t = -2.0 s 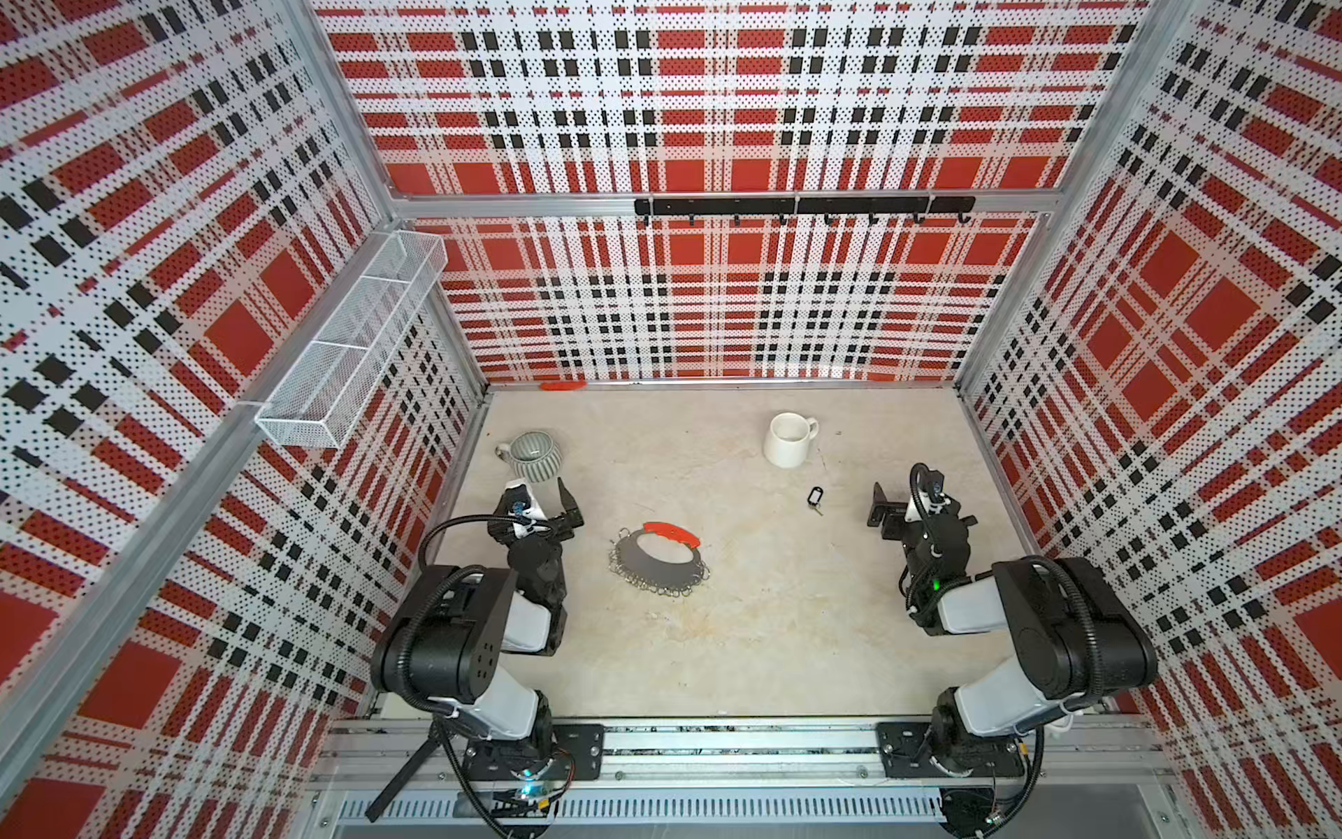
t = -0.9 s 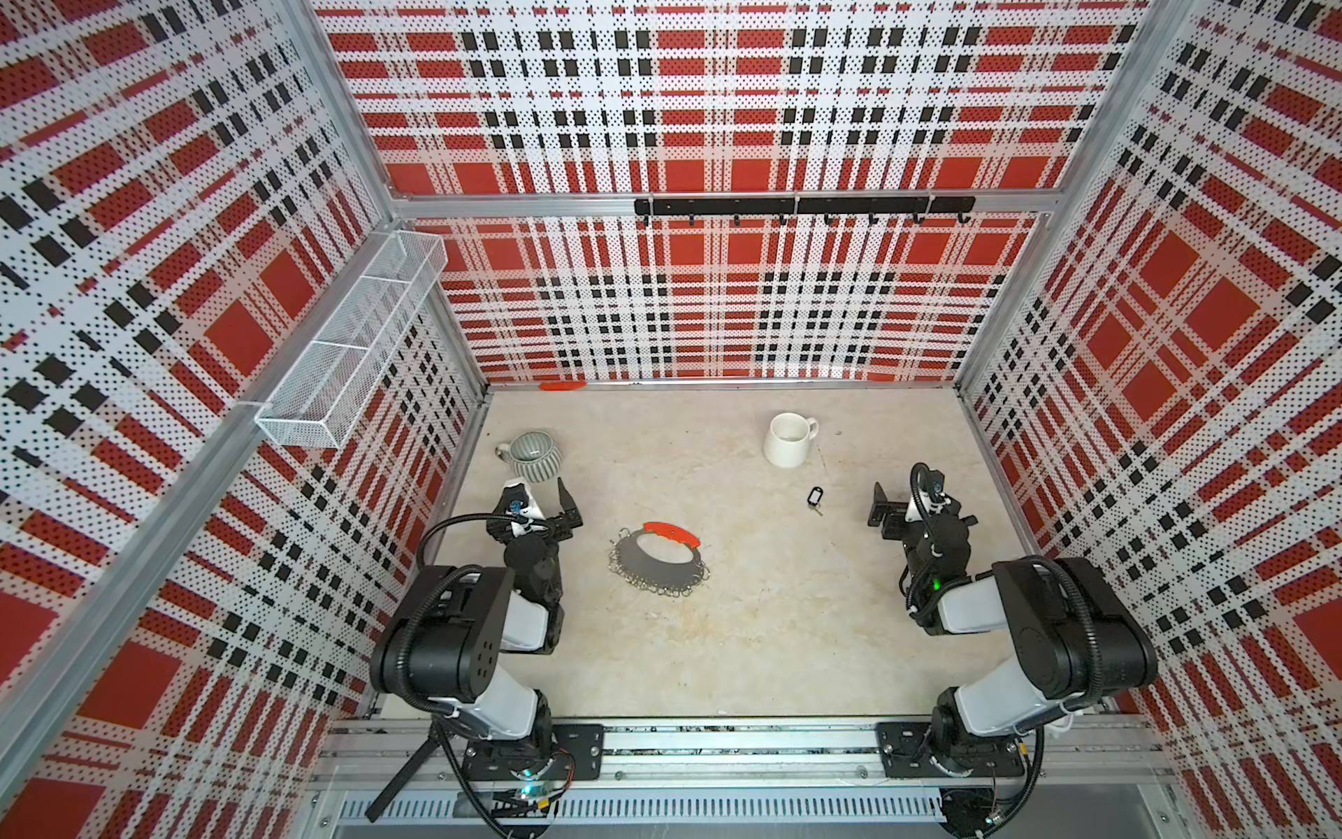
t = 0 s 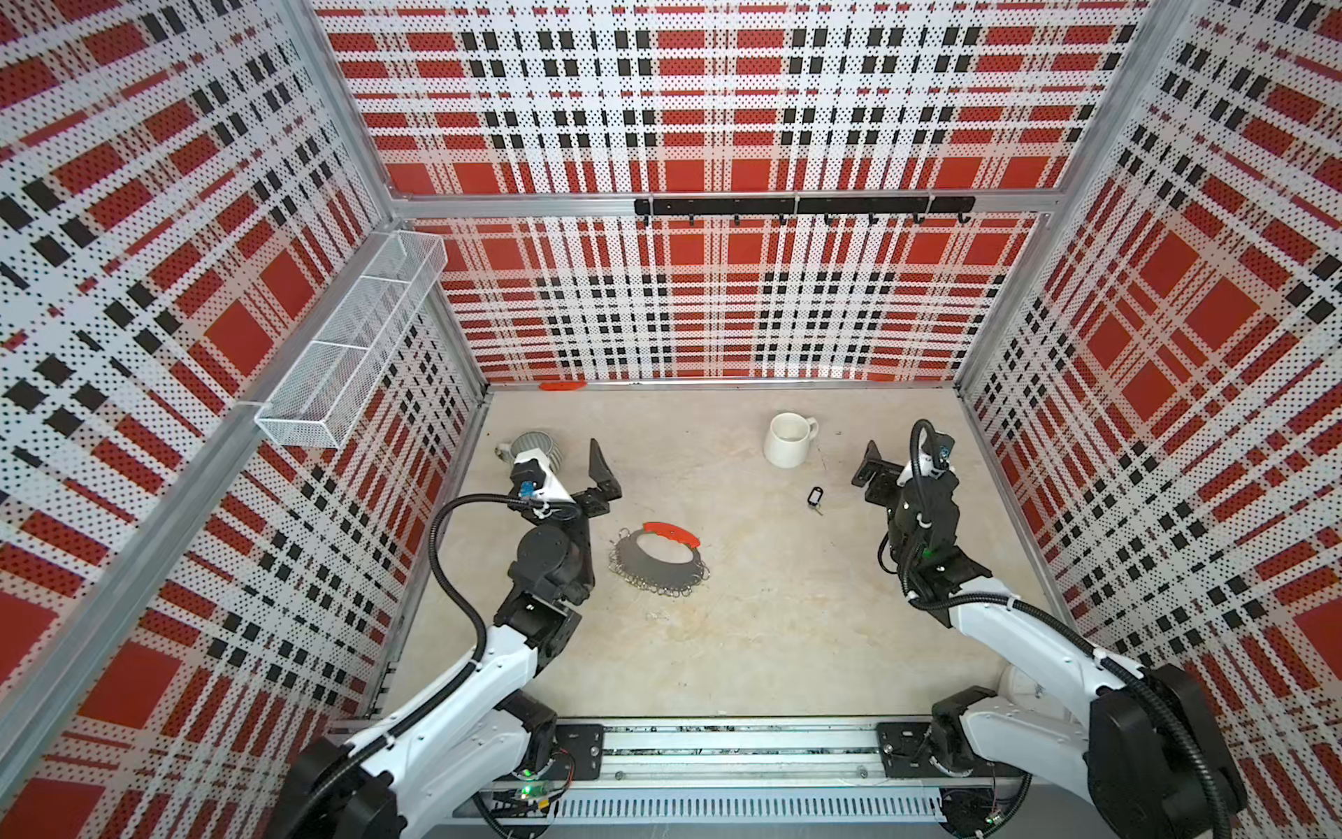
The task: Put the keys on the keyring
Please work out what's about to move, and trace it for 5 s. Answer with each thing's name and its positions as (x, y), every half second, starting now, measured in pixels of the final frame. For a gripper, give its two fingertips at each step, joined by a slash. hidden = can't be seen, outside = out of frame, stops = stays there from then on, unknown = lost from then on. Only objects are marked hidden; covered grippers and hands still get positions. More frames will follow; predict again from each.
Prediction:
grey keyring plate with red handle: (661, 558) (661, 558) (661, 558) (661, 558) (661, 558) (661, 558) (661, 558) (661, 558) (675, 552) (718, 526) (725, 498)
robot's left gripper: (535, 459)/(594, 442) (526, 505)/(570, 476) (595, 508)/(646, 497) (587, 508)/(637, 493) (590, 511)/(640, 497) (594, 513)/(643, 500) (594, 512)/(644, 499) (595, 512)/(644, 499) (588, 512)/(636, 495) (591, 493)/(629, 480) (650, 457)/(676, 456)
robot's right gripper: (873, 444)/(927, 460) (859, 471)/(907, 488) (756, 531)/(781, 534) (709, 565)/(722, 564) (702, 572)/(714, 570) (703, 579)/(714, 577) (701, 577)/(707, 576) (704, 577)/(705, 577) (714, 562)/(715, 561) (736, 506)/(737, 506) (746, 481)/(747, 480)

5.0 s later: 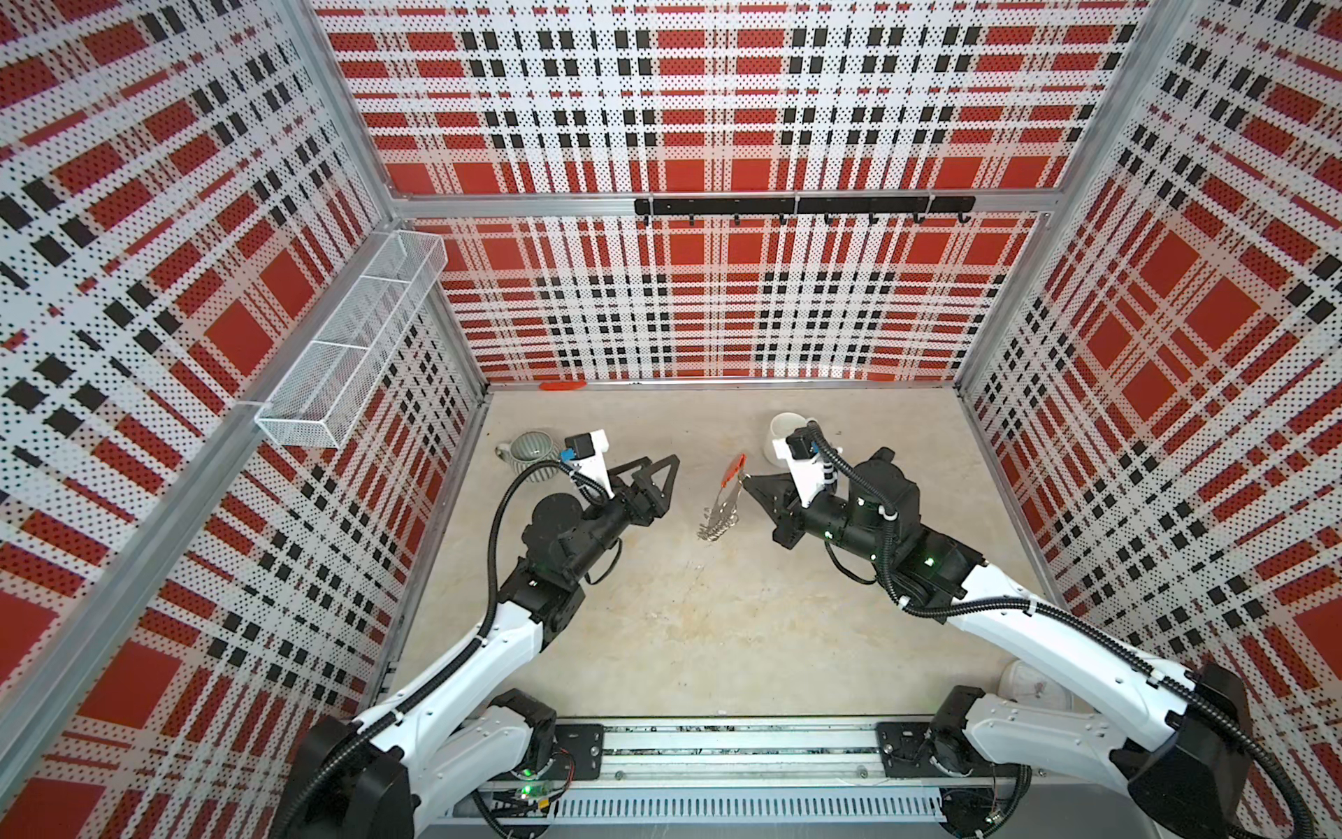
grey keyring plate with red handle: (723, 495) (733, 483) (741, 449) (722, 435) (729, 428) (725, 413) (720, 409) (715, 404) (710, 390) (688, 405) (694, 401)
robot's left gripper: (647, 460)/(674, 459) (672, 438)/(692, 439) (649, 408)/(668, 404) (652, 418)/(669, 412) (658, 401)/(672, 394) (681, 358)/(688, 355) (690, 350)/(695, 347) (673, 350)/(675, 347) stops
robot's right gripper: (746, 482)/(747, 481) (747, 442)/(748, 441) (739, 401)/(740, 400) (737, 412)/(738, 411) (739, 385)/(739, 385) (725, 368)/(725, 368) (717, 357)/(717, 357) (715, 361)/(715, 361) (717, 349)/(717, 349) (696, 361)/(696, 361) (692, 359)/(692, 359)

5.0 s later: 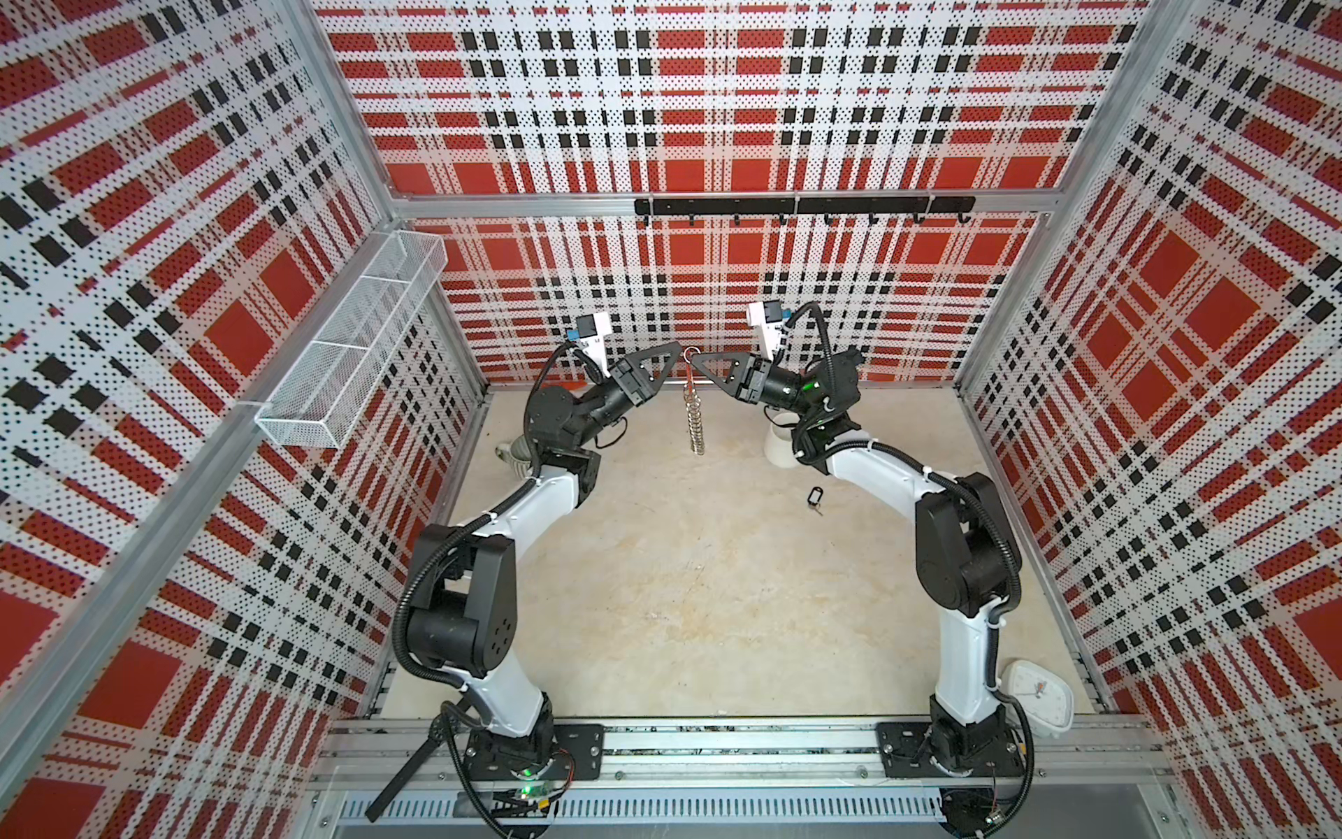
robot's left gripper: (678, 348)/(680, 346) (680, 349)/(682, 348) (684, 347)/(685, 346) (684, 344)/(685, 344) (684, 345)/(685, 345) (687, 352)/(687, 352) (690, 356)/(690, 356) (698, 359)/(698, 359) stops
robot's right gripper: (692, 359)/(692, 359) (690, 351)/(690, 351) (689, 348)/(689, 348) (689, 347)/(688, 347) (689, 349)/(689, 349) (704, 355)/(704, 355) (715, 349)/(715, 349) (707, 353)/(707, 353) (707, 356)/(706, 356) (711, 362)/(711, 362) (720, 360)/(718, 360)

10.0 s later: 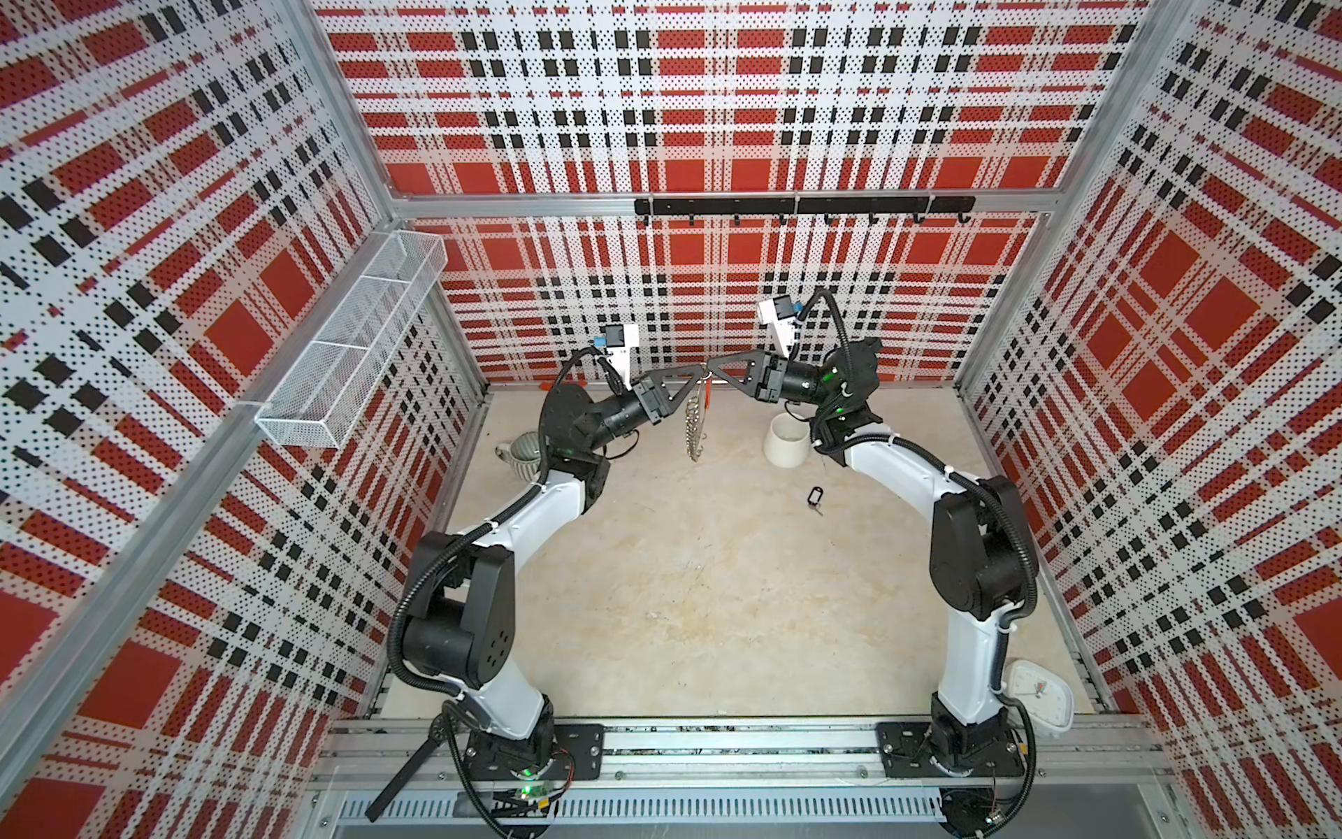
grey keyring plate with red handle: (698, 413) (702, 419) (713, 432) (702, 449) (711, 459) (717, 461) (723, 466) stops
robot's left gripper: (702, 370)/(702, 370) (702, 371)/(702, 371) (708, 392)/(708, 392) (700, 416)/(701, 416) (705, 420)/(706, 420) (721, 429)/(721, 429) stops
robot's right gripper: (707, 364)/(707, 364) (724, 368)/(722, 366) (812, 402)/(860, 411) (816, 491)/(840, 496) (809, 500)/(826, 503) (814, 504)/(815, 504) (814, 505)/(828, 507) (809, 511)/(820, 512) (815, 509)/(815, 509) (806, 476)/(807, 476) (805, 513)/(822, 512)

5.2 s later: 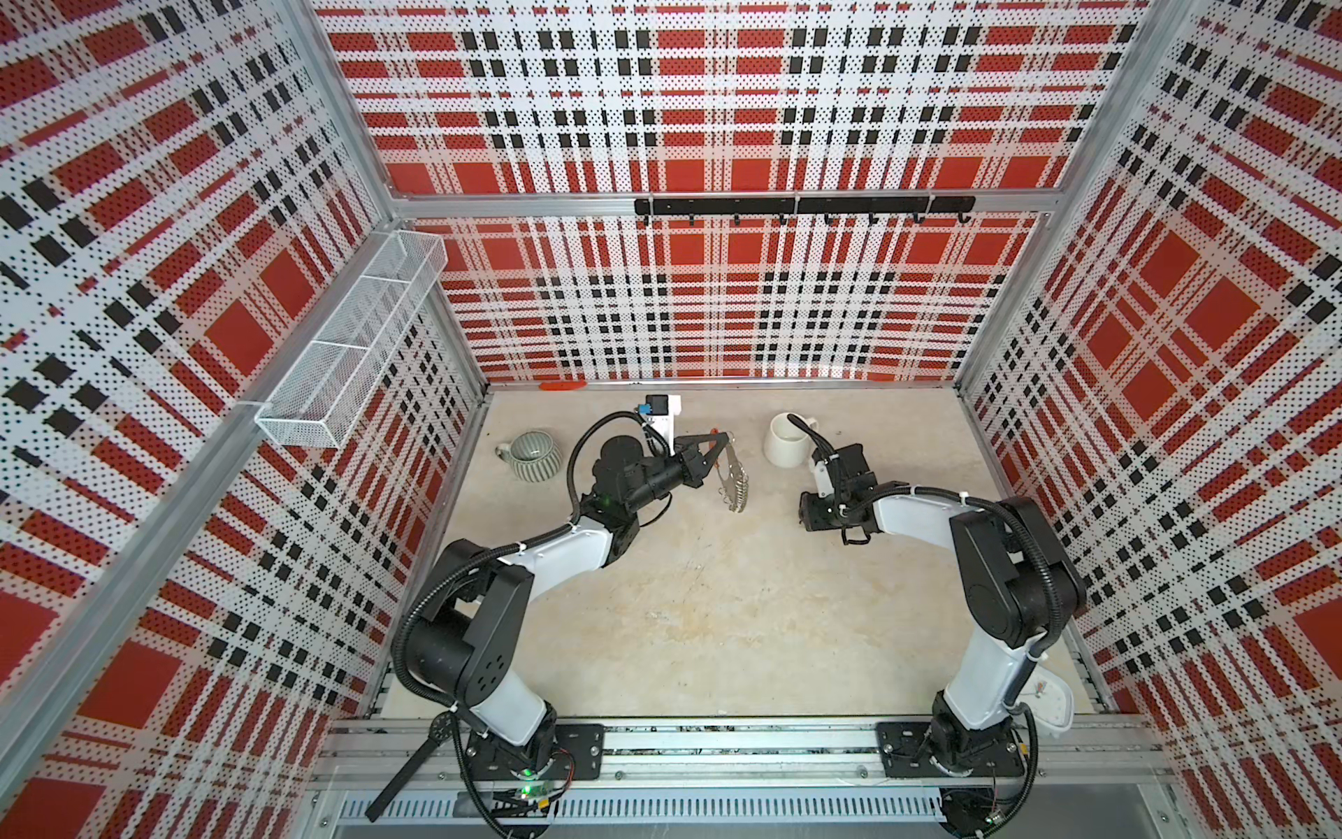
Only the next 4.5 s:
robot's right gripper: (802, 514)/(820, 512) (801, 509)/(813, 507) (800, 511)/(801, 511) (798, 498)/(824, 503) (772, 502)/(806, 520) (789, 494)/(806, 498) (789, 509)/(803, 512) stops

